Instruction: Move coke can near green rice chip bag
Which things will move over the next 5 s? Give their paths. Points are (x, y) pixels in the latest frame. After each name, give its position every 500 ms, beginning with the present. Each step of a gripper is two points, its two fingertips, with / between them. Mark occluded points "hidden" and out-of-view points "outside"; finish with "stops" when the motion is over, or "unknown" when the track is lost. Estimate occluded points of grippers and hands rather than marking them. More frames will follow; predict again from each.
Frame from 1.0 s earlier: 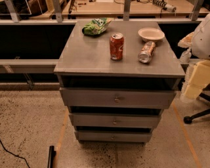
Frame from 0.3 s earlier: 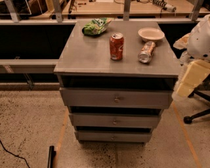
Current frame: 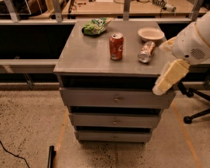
robot gripper with yellow fingers: (157, 92)/(161, 48) (134, 80)/(146, 46) (118, 65)/(137, 40) (117, 65)/(138, 40) (116, 64)/(139, 40) (114, 63)/(138, 39) (113, 62)/(136, 39) (112, 60)/(135, 38) (113, 58)/(135, 37) (109, 54)/(126, 37) (111, 50)/(119, 39)

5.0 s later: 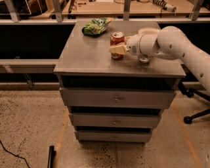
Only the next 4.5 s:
red coke can: (117, 46) (116, 44) (116, 35) (117, 29) (115, 26) (110, 25) (108, 26) (108, 27) stops
robot gripper with yellow fingers: (111, 50)/(119, 39) (110, 47)/(118, 38) (109, 38)/(117, 30) (109, 32)/(117, 24) (108, 28)/(115, 22) (103, 27)/(110, 21) (100, 28)/(108, 21) (99, 29)/(109, 22) (97, 31)/(111, 20) (103, 28)/(117, 19)

